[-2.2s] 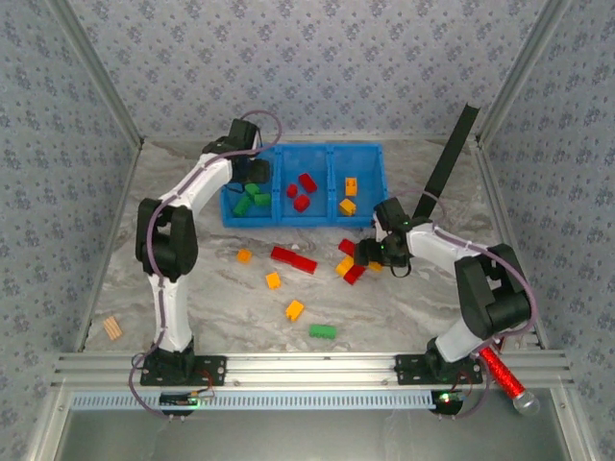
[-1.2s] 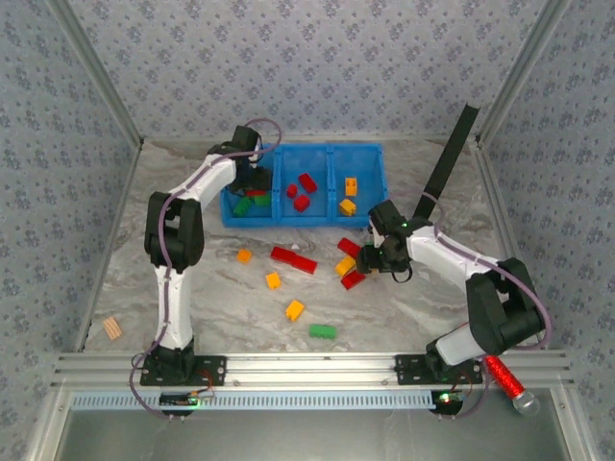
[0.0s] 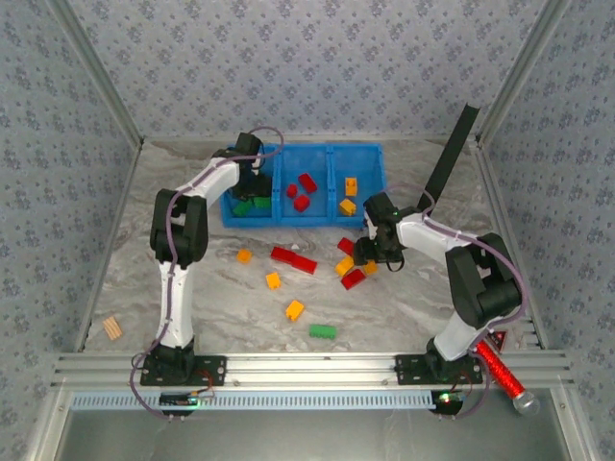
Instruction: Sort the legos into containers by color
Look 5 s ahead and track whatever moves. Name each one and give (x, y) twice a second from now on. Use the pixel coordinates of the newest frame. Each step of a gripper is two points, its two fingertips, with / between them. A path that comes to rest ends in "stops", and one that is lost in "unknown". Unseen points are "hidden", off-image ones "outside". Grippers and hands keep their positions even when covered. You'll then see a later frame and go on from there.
curved yellow lego: (370, 267) (370, 267) (370, 266) (370, 266) (370, 265) (372, 266) (375, 266) (375, 265) (374, 254) (372, 242) (362, 212)
robot's left gripper: (247, 195)/(266, 194) (242, 189)/(262, 188) (265, 165)/(286, 167) (300, 175)/(320, 181) (296, 191)/(316, 196) (295, 199)/(314, 203) (290, 195)/(313, 200) (290, 191)/(308, 194) (287, 194)/(309, 197) (286, 193)/(309, 197) (279, 183)/(303, 185)
robot's right gripper: (360, 261)/(382, 259) (358, 261)/(380, 260) (357, 259)/(378, 258) (356, 258)/(378, 256) (355, 258)/(378, 256) (360, 259)/(377, 257) (365, 259)/(375, 258) (367, 259)/(377, 258) (365, 246)/(375, 246) (365, 236)/(374, 235) (352, 192)/(361, 191)

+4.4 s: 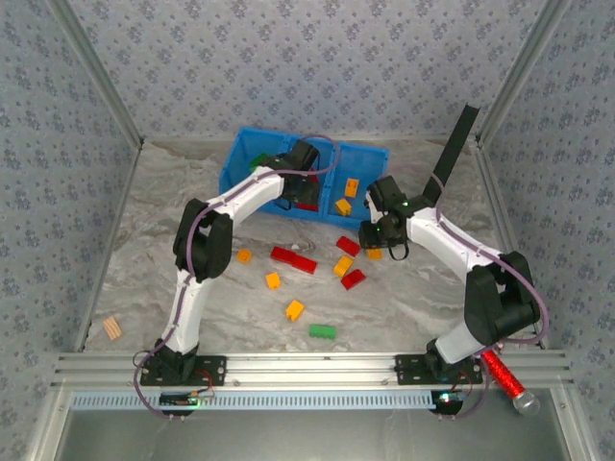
blue three-compartment bin: (304, 179) (304, 179) (305, 180) (315, 185) (325, 190) stops
flat red lego: (307, 206) (307, 206) (309, 207) (319, 213) (330, 218) stops
curved yellow lego: (374, 252) (365, 212) (358, 211) (370, 217) (384, 221) (386, 220) hidden hidden (386, 218) stops
long green lego: (322, 331) (322, 331) (322, 331) (322, 331) (322, 331) (324, 328) (318, 296) hidden hidden hidden hidden
robot's left gripper: (287, 194)/(309, 197) (285, 180)/(309, 182) (270, 229)/(295, 235) (295, 296)/(310, 322) (320, 317)/(327, 346) (318, 325)/(321, 343) (316, 315)/(319, 322) (269, 201)/(275, 204) (267, 172)/(274, 172) (272, 182)/(278, 182) (267, 188)/(281, 189)
robot's right gripper: (366, 242)/(375, 241) (355, 195)/(365, 194) (347, 201)/(358, 199) (358, 216)/(371, 214) (375, 222)/(389, 220) (373, 207)/(393, 204) (370, 232)/(394, 232) (352, 259)/(379, 260) (344, 273)/(371, 275) (345, 278)/(369, 280) (354, 278)/(373, 279)

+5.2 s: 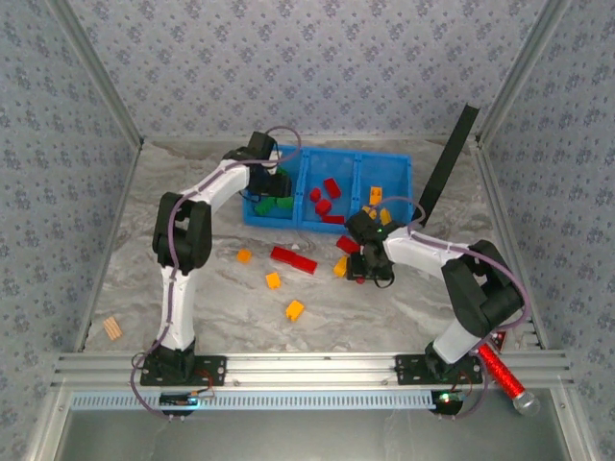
red lego brick: (359, 275) (360, 272) (363, 268) hidden hidden hidden (325, 204) stops
robot's left gripper: (268, 192)/(285, 193) (270, 187)/(288, 188) (249, 217)/(271, 217) (262, 248)/(283, 240) (272, 258)/(292, 244) (271, 261)/(291, 247) (273, 261)/(291, 249) (277, 259)/(285, 255) (275, 263)/(284, 259) (278, 221)/(288, 218) (313, 187)/(323, 186)
robot's right gripper: (355, 276)/(374, 276) (354, 270)/(362, 269) (351, 229)/(358, 228) (321, 197)/(328, 194) (319, 203)/(328, 198) (317, 199)/(334, 191) (330, 206)/(350, 197) (354, 247)/(375, 241) (349, 262)/(370, 255) (354, 273)/(378, 269) (347, 282)/(375, 284)

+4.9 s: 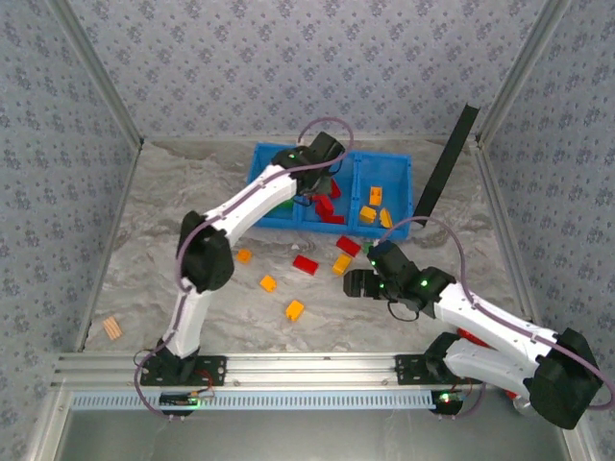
robot's left gripper: (307, 185)/(317, 185) (319, 187)/(328, 187) (318, 188)/(327, 188) (314, 185)/(332, 186) (313, 147)/(334, 148) (250, 151)/(283, 158) (191, 183)/(230, 196) (171, 193)/(215, 207) (170, 196)/(215, 211) (175, 195)/(220, 210) (176, 197)/(220, 212)
robot's right gripper: (349, 283)/(376, 284) (342, 278)/(370, 280) (339, 276)/(367, 278) (337, 273)/(365, 275) (335, 266)/(363, 270) (329, 257)/(357, 264) (330, 263)/(350, 268) (340, 268)/(350, 269) (379, 232)/(390, 232) (381, 210)/(391, 209) (369, 208)/(387, 207)

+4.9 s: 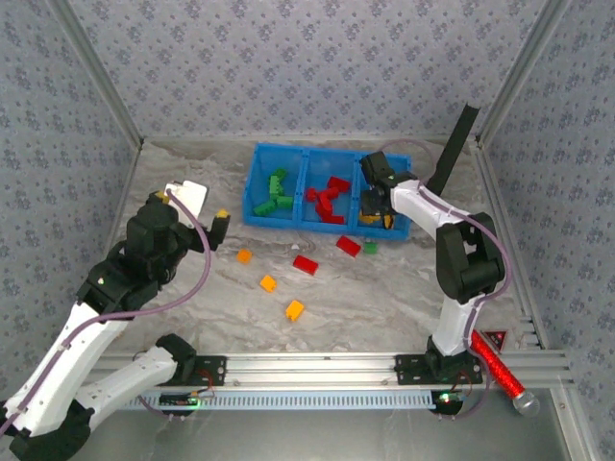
red lego brick: (348, 246) (348, 246) (348, 246) (348, 246) hidden hidden hidden hidden hidden hidden (335, 247)
robot's left gripper: (176, 196)/(220, 211) (183, 199)/(225, 213) (243, 223)/(274, 230) (318, 247)/(345, 252) (359, 257)/(383, 262) (364, 251)/(387, 256) (360, 248)/(382, 252) (364, 248)/(382, 251) (367, 250)/(377, 252) (354, 255)/(363, 257) (329, 236)/(340, 237)
robot's right gripper: (370, 207)/(386, 207) (373, 212)/(392, 212) (385, 242)/(404, 245) (407, 254)/(427, 264) (413, 250)/(431, 262) stops

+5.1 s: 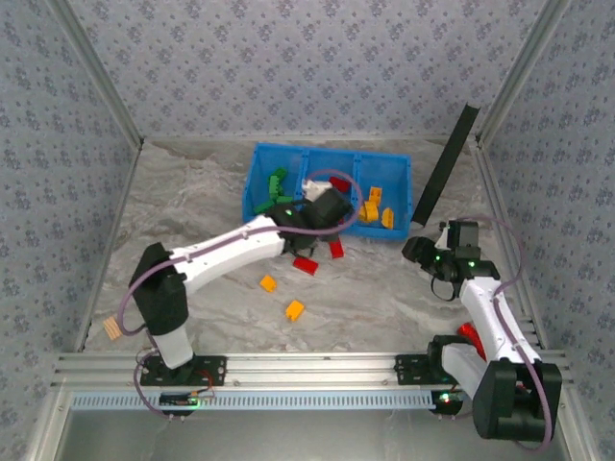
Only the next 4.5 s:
robot's left gripper: (315, 222)/(326, 223) (268, 188)/(278, 187) (268, 188)/(278, 187) (263, 188)/(282, 185) (251, 168)/(273, 164) (230, 180)/(254, 177) (216, 190)/(241, 187) (214, 206)/(239, 203) (210, 225)/(235, 223) (212, 227)/(238, 225)
robot's right gripper: (407, 248)/(424, 259) (368, 252)/(389, 255) (340, 245)/(362, 243) (338, 246)/(359, 243) (328, 247)/(349, 243) (330, 252)/(345, 248) (336, 271)/(346, 268) (344, 238)/(354, 236) (324, 199)/(333, 196) (316, 199)/(333, 195)

